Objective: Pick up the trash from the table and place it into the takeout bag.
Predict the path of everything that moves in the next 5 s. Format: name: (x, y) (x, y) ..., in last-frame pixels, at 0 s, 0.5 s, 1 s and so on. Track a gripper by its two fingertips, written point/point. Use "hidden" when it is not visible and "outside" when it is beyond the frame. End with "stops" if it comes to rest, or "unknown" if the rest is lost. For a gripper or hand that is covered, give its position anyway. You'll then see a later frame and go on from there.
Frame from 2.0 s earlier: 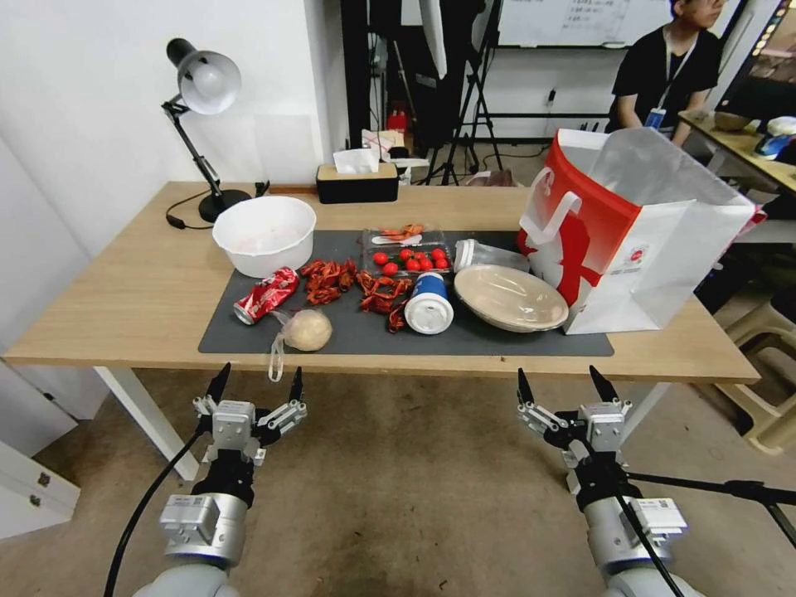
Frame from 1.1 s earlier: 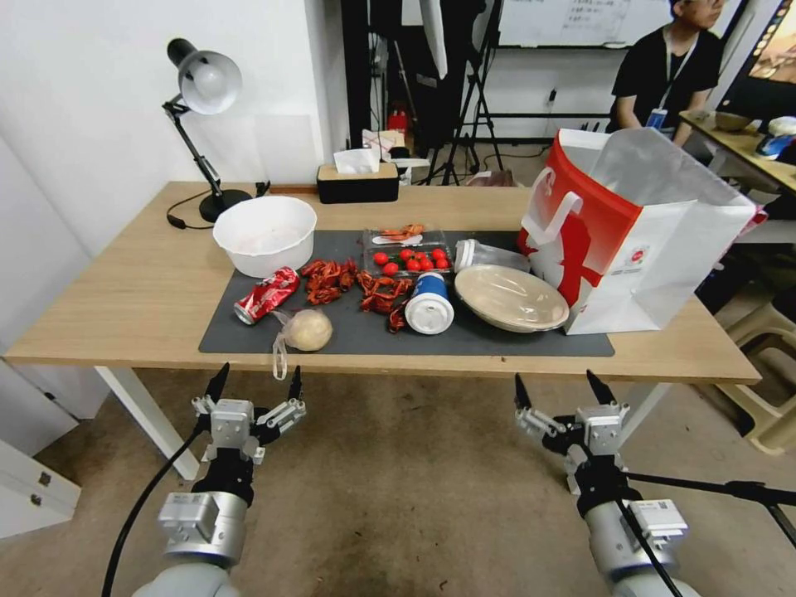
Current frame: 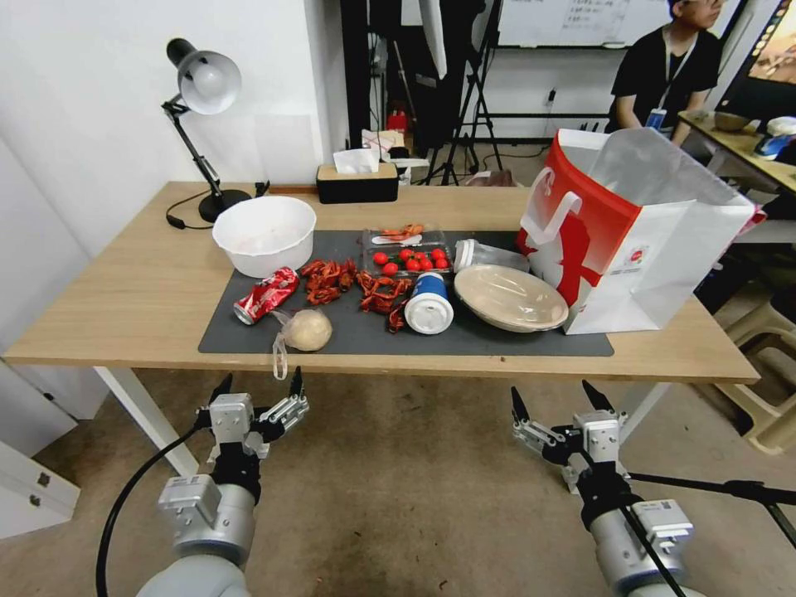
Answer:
beige oval plate: (511, 298) (511, 298) (511, 298) (511, 298) (511, 298) (511, 296) (512, 291) (510, 292) (512, 290) (544, 243) (632, 158)
robot's right gripper: (581, 383)/(513, 390) (573, 380)/(513, 371) (541, 349)/(514, 316) (530, 353)/(516, 313) (524, 344)/(515, 302) (515, 327)/(512, 301) (515, 318)/(514, 315) (513, 322)/(513, 321) (512, 328)/(512, 328) (542, 296)/(542, 296) (590, 245)/(590, 245)

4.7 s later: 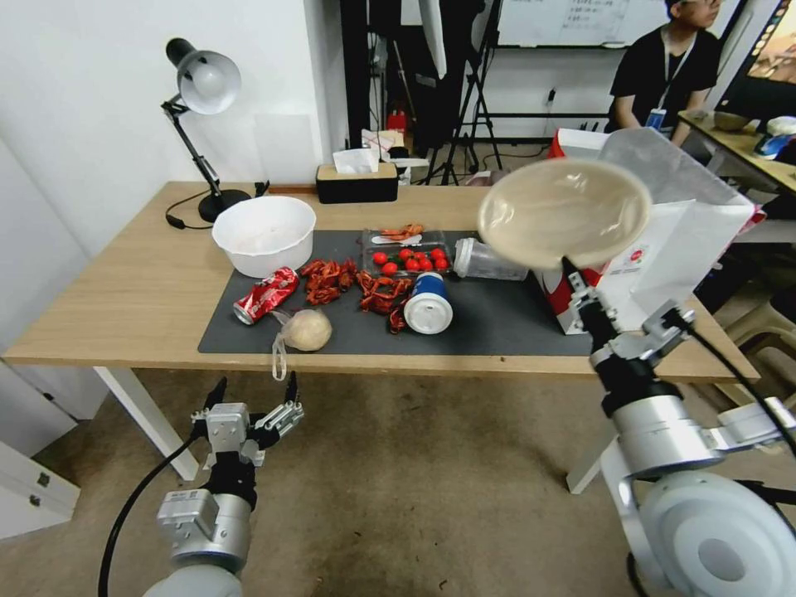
beige oval plate: (563, 214) (678, 122) hidden hidden hidden hidden hidden hidden hidden hidden hidden
robot's right gripper: (565, 266)/(565, 266) (634, 212)/(633, 212) (746, 144)/(745, 144) (714, 165)/(684, 155) (692, 177)/(632, 163) (654, 234)/(585, 233) (624, 329)/(558, 330) (606, 379)/(544, 379) (595, 386)/(534, 387) (582, 379)/(522, 383) (554, 327)/(494, 338)

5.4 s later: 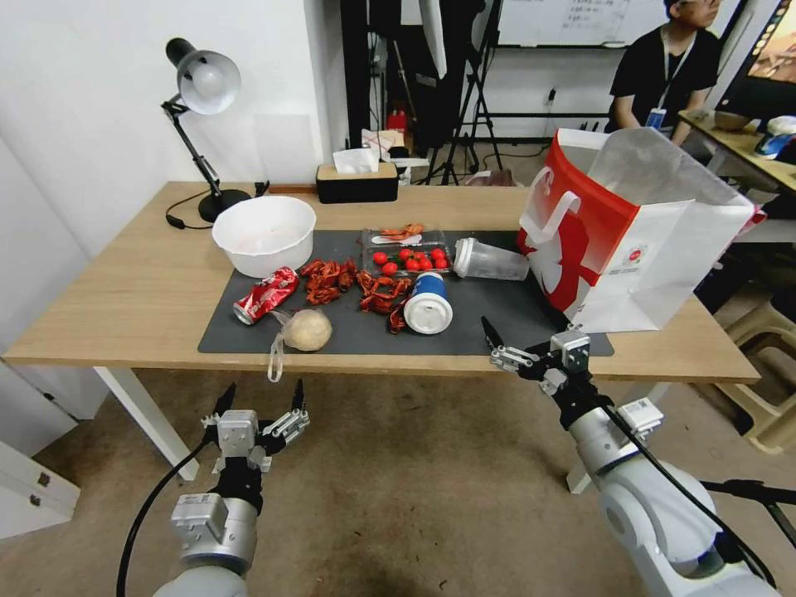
robot's right gripper: (540, 303)/(484, 320) (524, 292)/(474, 311) (526, 276)/(475, 290) (510, 258)/(460, 271) (503, 232)/(453, 243) (499, 232)/(450, 242) (487, 227)/(439, 239) (488, 233)/(441, 244) (491, 236)/(444, 248) (492, 245)/(447, 256) (482, 249)/(454, 255)

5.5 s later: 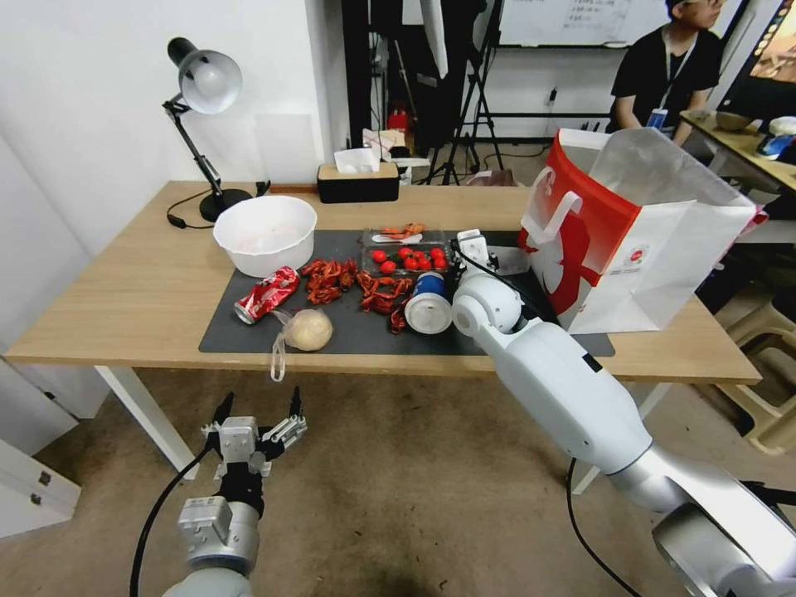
clear plastic cup: (493, 260) (497, 256) (501, 251) (488, 222) (475, 190) (480, 142) (550, 95) hidden hidden hidden hidden
robot's right gripper: (474, 254)/(466, 255) (475, 254)/(470, 255) (475, 248)/(471, 249) (462, 228)/(458, 229) (447, 176)/(443, 176) (437, 133)/(432, 134) (533, 77)/(527, 77) (607, 86)/(601, 86) (634, 122)/(613, 121) (658, 137)/(596, 135) (664, 144)/(591, 142)

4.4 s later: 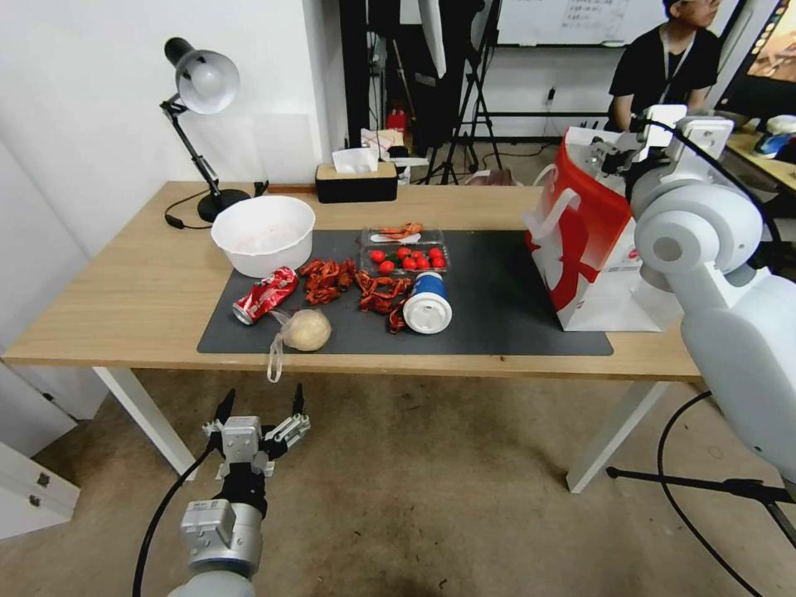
robot's right gripper: (653, 135)/(600, 133) (664, 143)/(591, 140) (622, 133)/(553, 136) (608, 185)/(542, 201) (597, 259)/(533, 268) (608, 318)/(541, 322) (597, 361)/(532, 364) (576, 363)/(514, 367) (508, 329)/(449, 333) (475, 298)/(418, 300) (464, 298)/(410, 296)

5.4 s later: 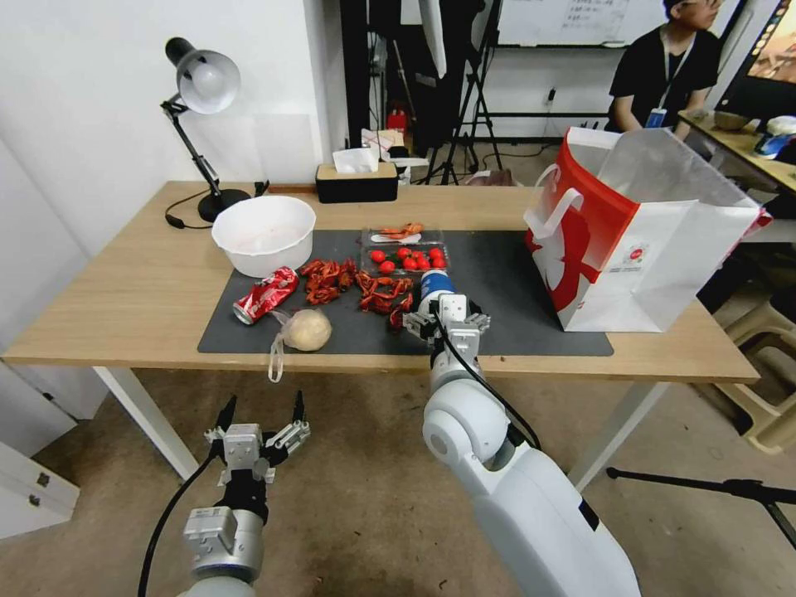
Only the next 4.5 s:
blue paper cup with white lid: (439, 298) (443, 297) (443, 297) (448, 294) (472, 266) (536, 188) (628, 142) (685, 118) hidden hidden
robot's right gripper: (469, 303)/(415, 301) (474, 303)/(420, 301) (475, 305)/(422, 303) (466, 307)/(427, 305) (486, 289)/(451, 289) (560, 188)/(518, 190) (667, 124)/(616, 121) (723, 137)/(662, 126) (722, 144)/(641, 130) (639, 150)/(569, 144)

